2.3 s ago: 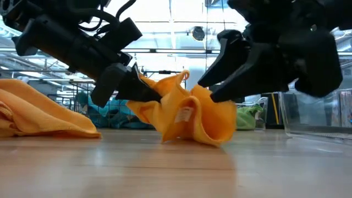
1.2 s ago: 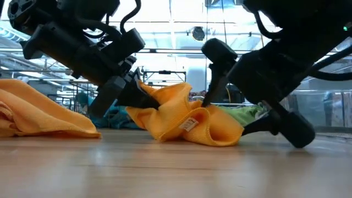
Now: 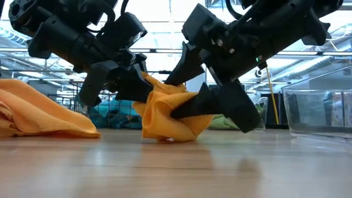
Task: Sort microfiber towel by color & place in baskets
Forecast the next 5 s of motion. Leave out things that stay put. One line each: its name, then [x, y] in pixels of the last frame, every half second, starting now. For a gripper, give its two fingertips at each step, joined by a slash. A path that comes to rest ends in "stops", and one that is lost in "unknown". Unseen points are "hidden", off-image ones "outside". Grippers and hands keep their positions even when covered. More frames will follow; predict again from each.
orange microfiber towel: [172, 111] [169, 108] [171, 109] [220, 86] [269, 63] [312, 54] [327, 92] [331, 107] [333, 108] [333, 111] [332, 113]
robot's left gripper: [170, 97]/[170, 98] [171, 97]/[169, 99] [161, 102]/[159, 108] [138, 89]/[137, 97] [127, 100]/[125, 109] [128, 99]/[127, 108] [128, 100]/[127, 107] [128, 100]/[127, 108] [121, 107]/[121, 114] [113, 107]/[109, 113] [96, 72]/[85, 72]
robot's right gripper: [170, 116]/[163, 90] [166, 103]/[165, 97] [166, 100]/[166, 100] [183, 54]/[183, 53] [260, 29]/[260, 29] [308, 48]/[308, 48] [327, 89]/[326, 89] [343, 105]/[336, 103] [348, 96]/[337, 92] outside/[338, 78] [342, 22]/[322, 37]

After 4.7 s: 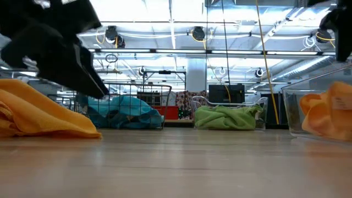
orange microfiber towel: [29, 112] [29, 113] [28, 114] [28, 117] [30, 121] [32, 122] [48, 114] [78, 51] [105, 9] [122, 3] [129, 2]
robot's left gripper: [109, 93]/[103, 97] [70, 77]/[52, 77] [20, 88]/[1, 90] [29, 82]/[15, 85] [18, 115]/outside [15, 133]/outside [31, 121]/[29, 121] [72, 45]/[68, 44] outside outside outside
robot's right gripper: outside/[343, 62] outside outside [267, 11]/[243, 24] [263, 6]/[241, 22] [260, 5]/[238, 20] outside/[219, 9] [148, 3]/[156, 20] outside outside outside

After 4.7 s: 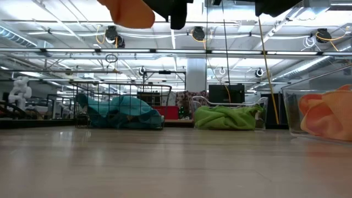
orange microfiber towel: [127, 3] [131, 2] [135, 1] [153, 0] [192, 0] [231, 0] [285, 23] [329, 56] [339, 83] [347, 103] [345, 98]
robot's right gripper: outside outside outside outside outside outside [286, 12]/[285, 13] [328, 43]/[328, 44] outside outside outside

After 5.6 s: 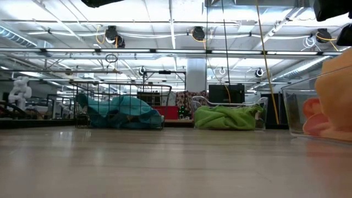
orange microfiber towel: [342, 92] [340, 96] [337, 104] [336, 110] [336, 108] stops
robot's left gripper: outside outside outside outside outside outside outside [129, 23]/[129, 22] [115, 32]/[115, 32] [104, 43]/[104, 43] [96, 49]/[95, 49]
robot's right gripper: outside outside outside outside outside [290, 37]/[290, 37] [258, 39]/[258, 39] [260, 55]/[260, 55] [269, 65]/[269, 65] [271, 57]/[271, 57] [276, 62]/[276, 62]

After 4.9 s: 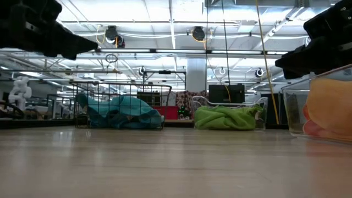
robot's left gripper: [97, 44]/[97, 44] [94, 48]/[93, 48] [102, 58]/[102, 58] [100, 47]/[100, 47] [93, 36]/[93, 36] [90, 39]/[89, 39] [89, 44]/[89, 44] [89, 44]/[89, 43] [89, 46]/[89, 46] [89, 45]/[89, 45] [88, 48]/[88, 48]
robot's right gripper: [276, 62]/[276, 62] [276, 63]/[276, 63] [276, 61]/[276, 61] [276, 62]/[276, 62] [274, 58]/[274, 58] [278, 46]/[278, 46] [290, 36]/[290, 36] [291, 40]/[291, 40] [293, 41]/[293, 41] [284, 47]/[284, 47] [285, 47]/[285, 47]

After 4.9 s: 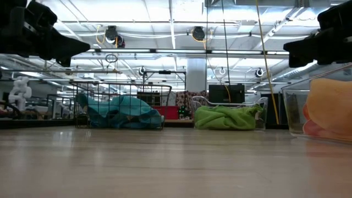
robot's left gripper: [89, 48]/[89, 48] [86, 45]/[86, 45] [83, 45]/[83, 45] stops

